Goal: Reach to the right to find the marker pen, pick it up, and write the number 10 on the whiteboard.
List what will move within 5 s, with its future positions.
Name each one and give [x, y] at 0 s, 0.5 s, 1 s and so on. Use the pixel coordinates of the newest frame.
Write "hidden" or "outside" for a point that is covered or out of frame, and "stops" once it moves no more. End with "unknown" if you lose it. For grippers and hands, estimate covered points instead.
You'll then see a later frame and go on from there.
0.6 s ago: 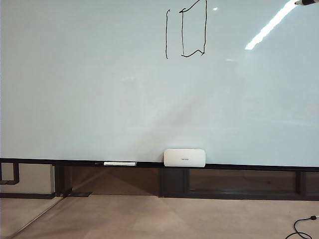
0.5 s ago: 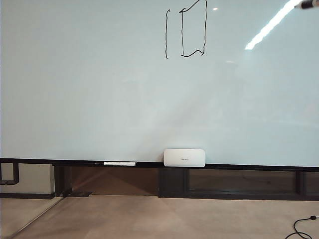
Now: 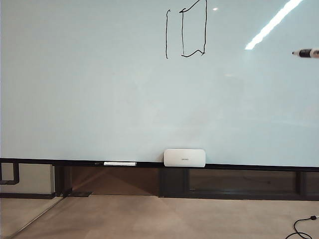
black and white marker pen: [308, 53] [308, 54] [309, 52] [310, 55] [310, 68] [311, 69] [313, 69] stops

